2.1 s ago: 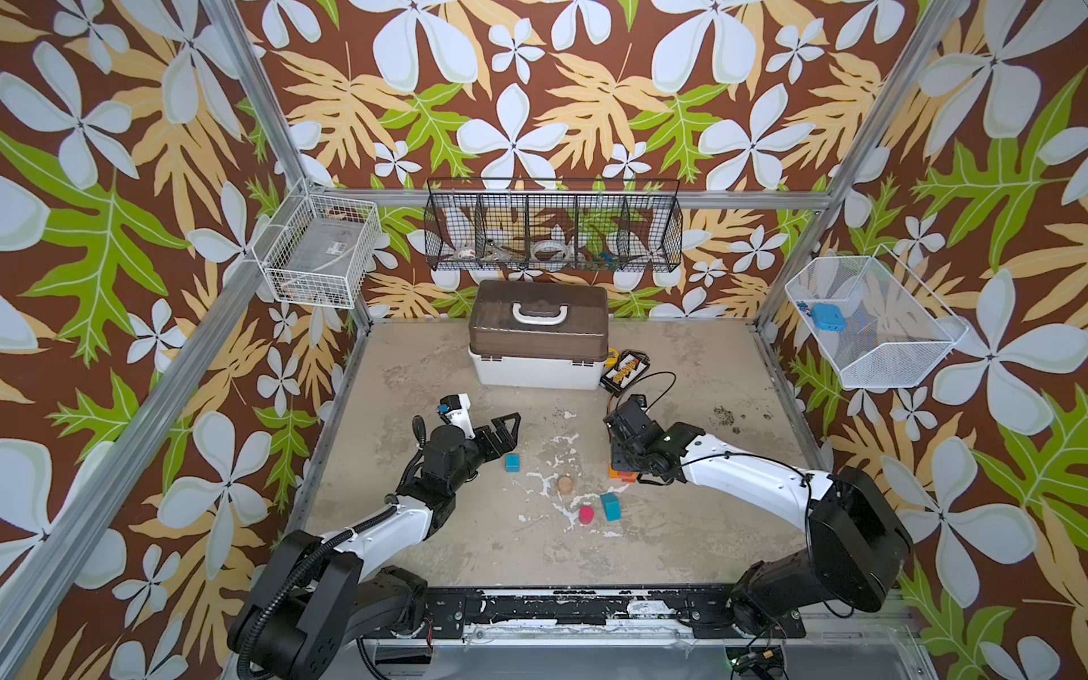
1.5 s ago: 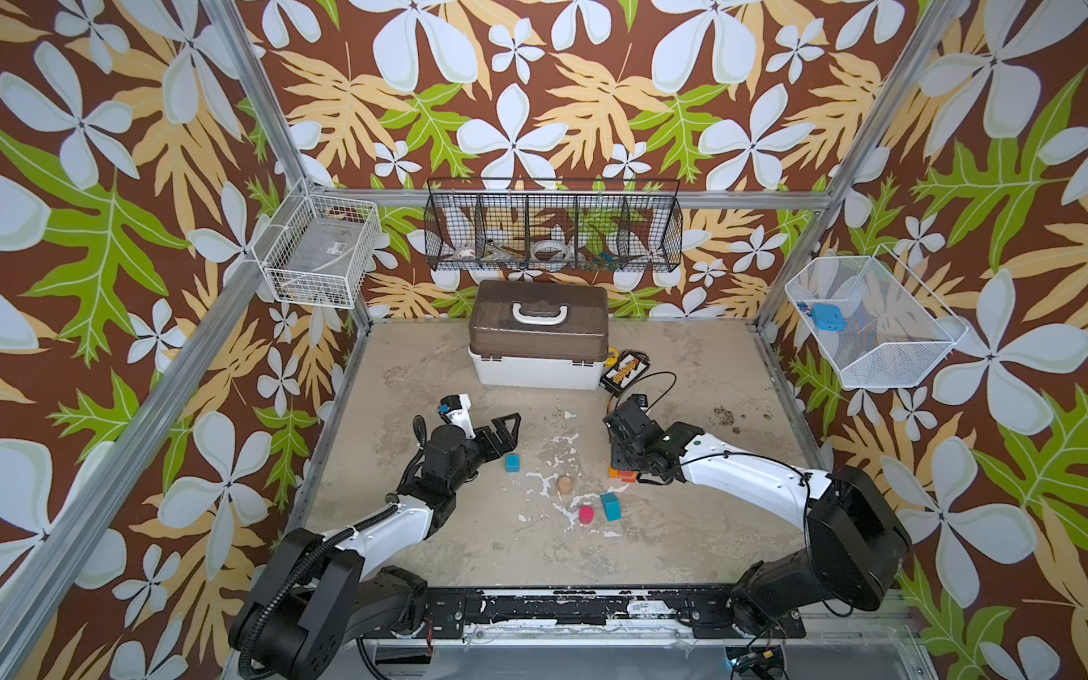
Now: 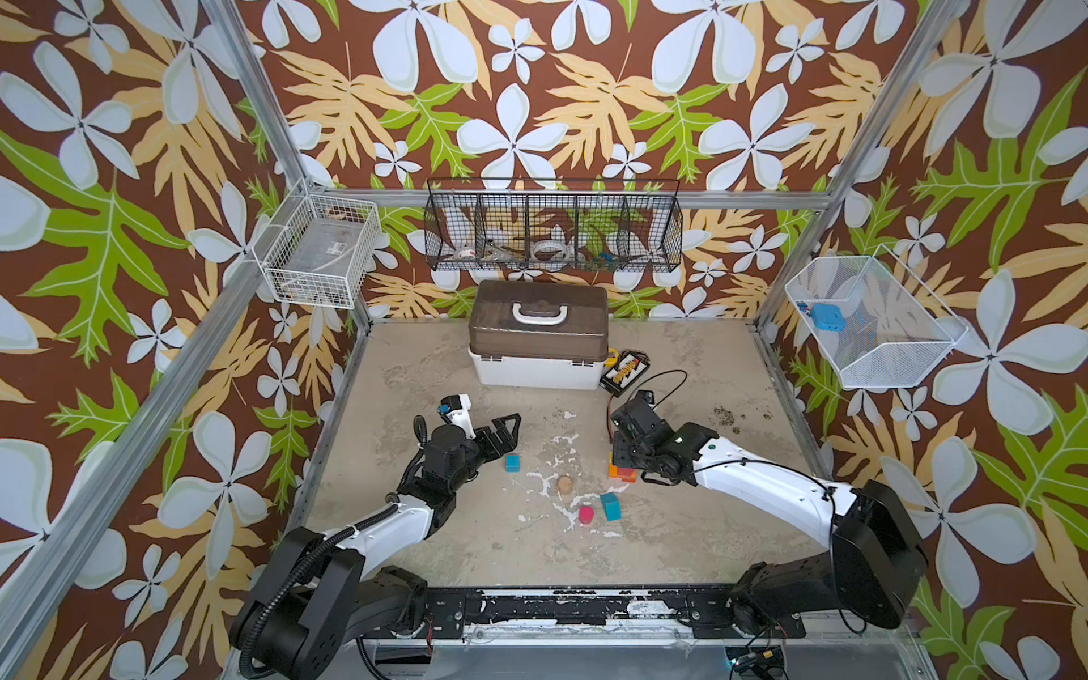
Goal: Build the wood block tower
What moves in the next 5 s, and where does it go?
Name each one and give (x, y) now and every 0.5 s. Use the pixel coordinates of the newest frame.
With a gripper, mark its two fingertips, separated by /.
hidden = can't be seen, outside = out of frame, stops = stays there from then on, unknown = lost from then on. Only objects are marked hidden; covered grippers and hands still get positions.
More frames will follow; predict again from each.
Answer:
robot's left gripper: (490, 428)/(519, 416) (482, 428)/(512, 415) (456, 434)/(486, 411) (449, 439)/(479, 412) (450, 441)/(480, 414) (456, 441)/(487, 415) (458, 441)/(489, 415) (455, 443)/(487, 416) (455, 441)/(487, 415) (465, 437)/(494, 416) (489, 426)/(521, 411)
robot's right gripper: (616, 447)/(641, 449) (583, 453)/(618, 446) (559, 478)/(586, 467) (558, 488)/(579, 479) (559, 487)/(570, 483) (562, 485)/(572, 481) (563, 485)/(573, 481) (567, 470)/(577, 466) (624, 436)/(635, 434) (623, 442)/(634, 440) (620, 446)/(630, 444)

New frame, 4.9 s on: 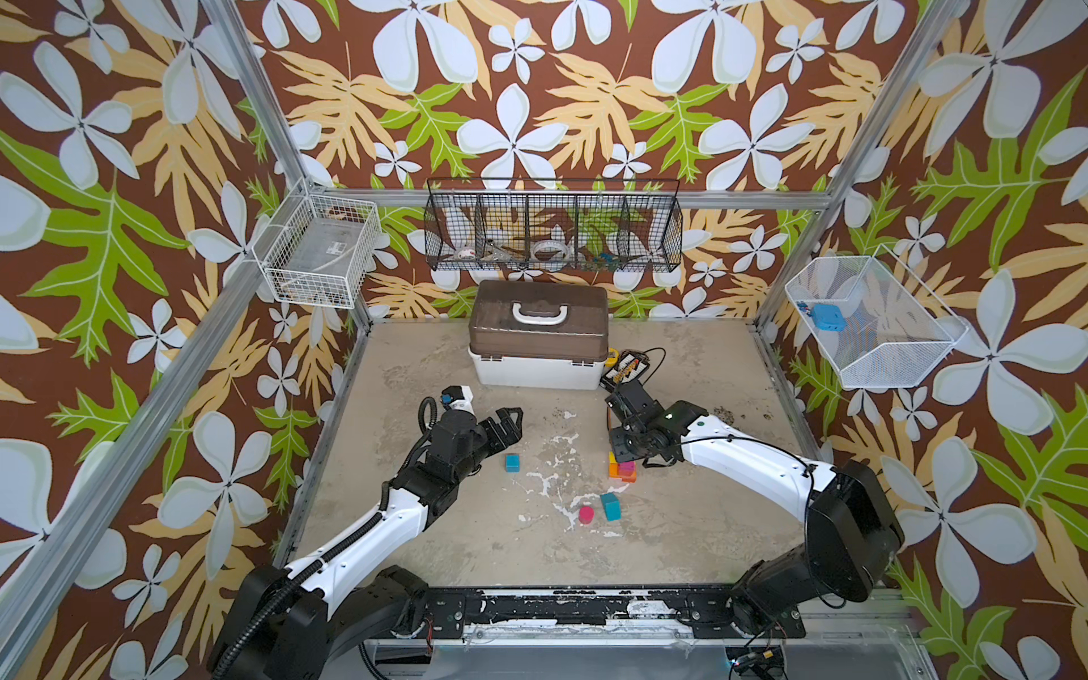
robot's right gripper: (620, 446)/(630, 443) (621, 446)/(631, 443) (619, 447)/(633, 444) (616, 447)/(637, 443) (613, 443)/(645, 436) (589, 484)/(615, 469) (585, 520)/(609, 503) (579, 525)/(597, 512) (580, 521)/(591, 513) (580, 515)/(590, 509) (594, 493)/(604, 487)

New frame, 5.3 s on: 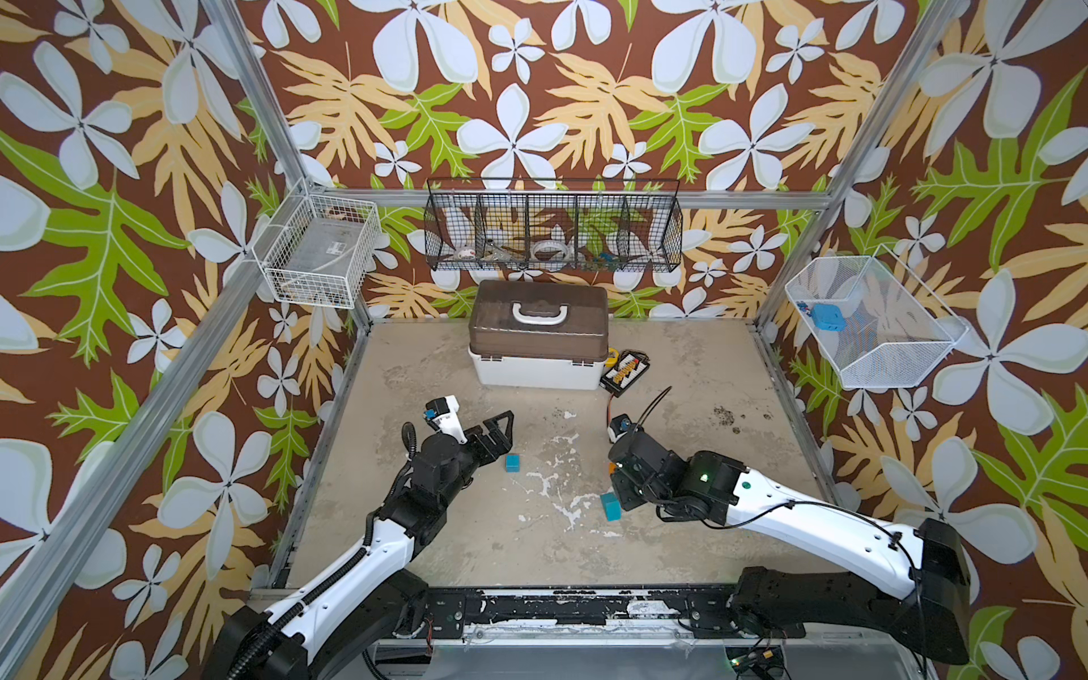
robot's left gripper: (482, 427)/(512, 414) (494, 426)/(524, 414) (503, 427)/(532, 413) (501, 432)/(531, 415) (498, 432)/(527, 415) (498, 432)/(527, 415) (498, 433)/(528, 416) (497, 434)/(526, 416) (435, 466)/(457, 430) (410, 486)/(422, 443) (408, 486)/(419, 444)
robot's right gripper: (616, 477)/(627, 472) (628, 467)/(639, 464) (624, 465)/(635, 462) (624, 464)/(635, 461) (623, 462)/(633, 459) (622, 460)/(633, 458) (618, 461)/(638, 456) (618, 451)/(644, 445) (563, 470)/(598, 452) (512, 483)/(543, 469) (507, 467)/(533, 457)

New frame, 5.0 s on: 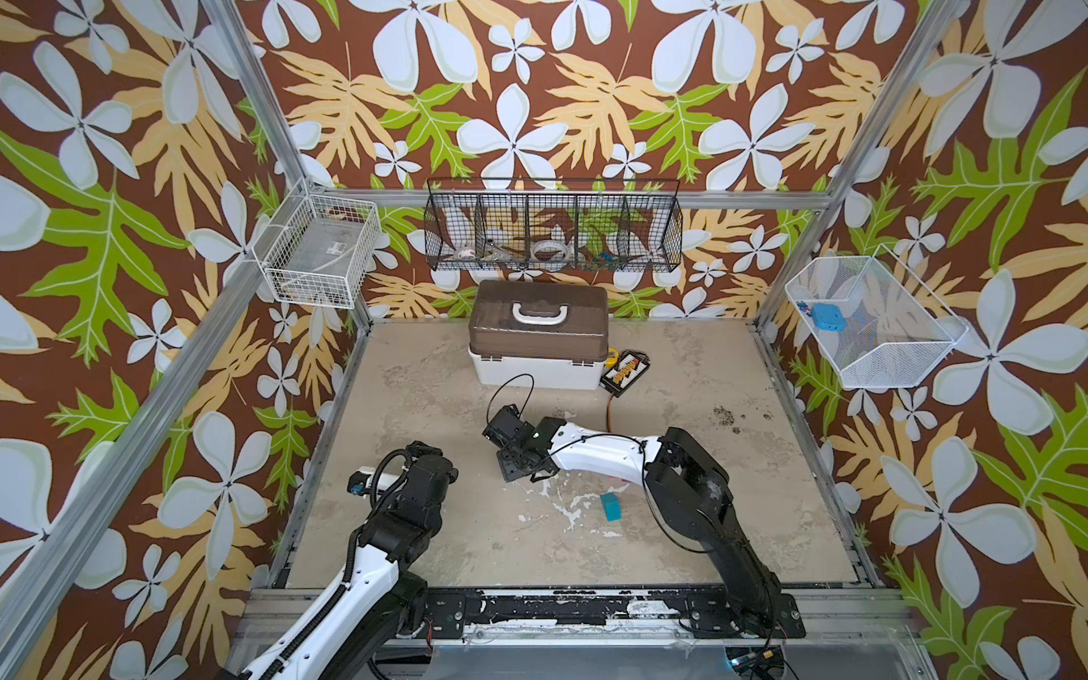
robot's left gripper: (408, 486)/(419, 444) (409, 487)/(421, 445) (410, 485)/(421, 443) (412, 485)/(424, 444) (415, 484)/(426, 443) (415, 484)/(427, 443) (424, 478)/(438, 440) (461, 448)/(484, 422) (469, 446)/(494, 421) stops
robot's right gripper: (507, 467)/(533, 457) (520, 465)/(541, 458) (524, 454)/(546, 447) (529, 452)/(542, 448) (530, 453)/(546, 448) (530, 450)/(542, 446) (539, 450)/(550, 446) (604, 434)/(618, 431) (633, 445)/(646, 444) stops

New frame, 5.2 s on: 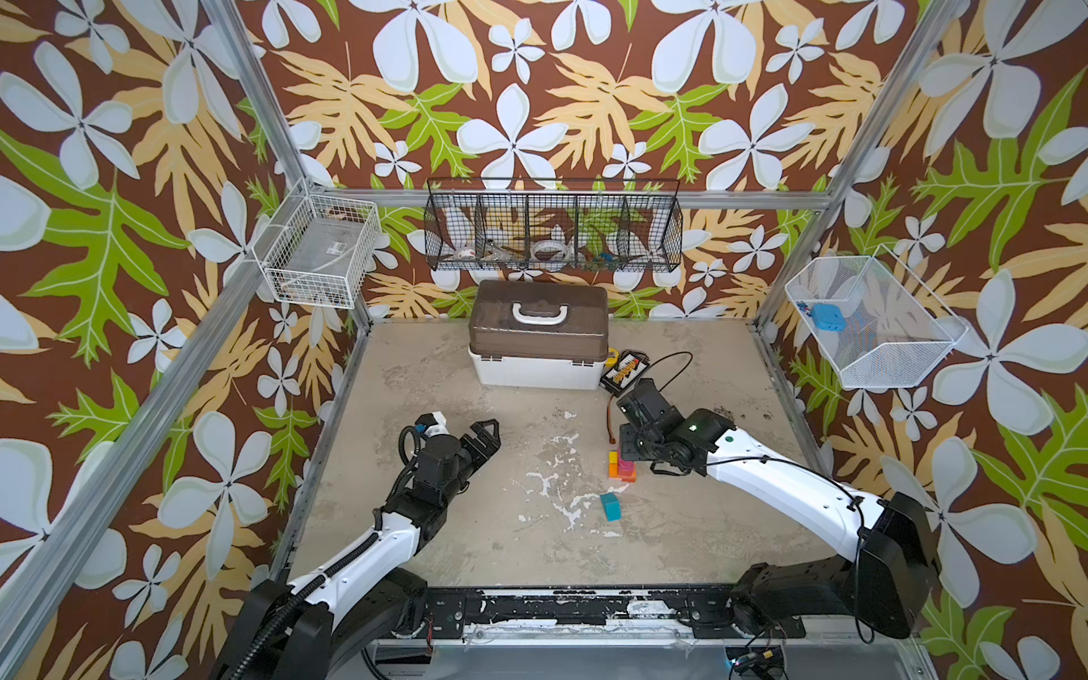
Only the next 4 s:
robot's right gripper: (626, 440)/(639, 440) (626, 438)/(639, 439) (626, 442)/(639, 443) (625, 442)/(638, 443) (623, 441)/(637, 442) (620, 440)/(640, 442) (626, 432)/(666, 435) (603, 488)/(638, 473) (599, 517)/(633, 502)

